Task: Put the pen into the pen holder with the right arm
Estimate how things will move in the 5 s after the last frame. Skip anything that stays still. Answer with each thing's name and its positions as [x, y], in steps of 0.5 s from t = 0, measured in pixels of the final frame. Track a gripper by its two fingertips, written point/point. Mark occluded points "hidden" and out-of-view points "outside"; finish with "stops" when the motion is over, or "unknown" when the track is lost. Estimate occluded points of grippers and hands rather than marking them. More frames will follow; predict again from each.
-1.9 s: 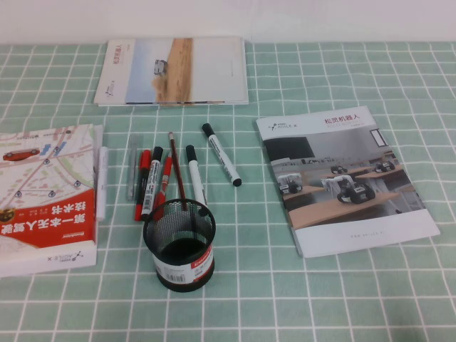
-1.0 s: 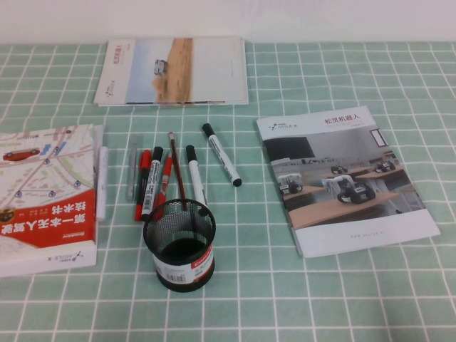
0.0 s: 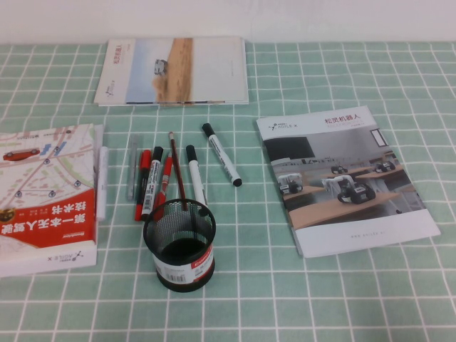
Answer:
white marker with black cap: [222, 155] [222, 155] [222, 155] [222, 155] [222, 155] [226, 154] [237, 154] [233, 152] [208, 150] [172, 173] [161, 196]
robot's right gripper: outside [451, 266]/[451, 266] [343, 196]/[343, 196] [246, 152]/[249, 151] [209, 147]/[224, 142] [217, 160]/[230, 154] [229, 165]/[235, 162] [240, 149]/[247, 145] [217, 163]/[226, 158] [165, 180]/[173, 173] [156, 210]/[164, 203]

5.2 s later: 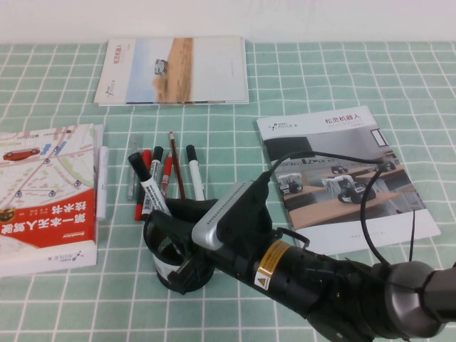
white marker with black cap: [160, 204] [186, 219] [179, 219] stops
robot's right gripper: [157, 215]/[166, 206] [159, 223]/[172, 210] [246, 198]/[246, 197] [344, 271]/[344, 271] [432, 259]/[432, 259] outside outside outside stops

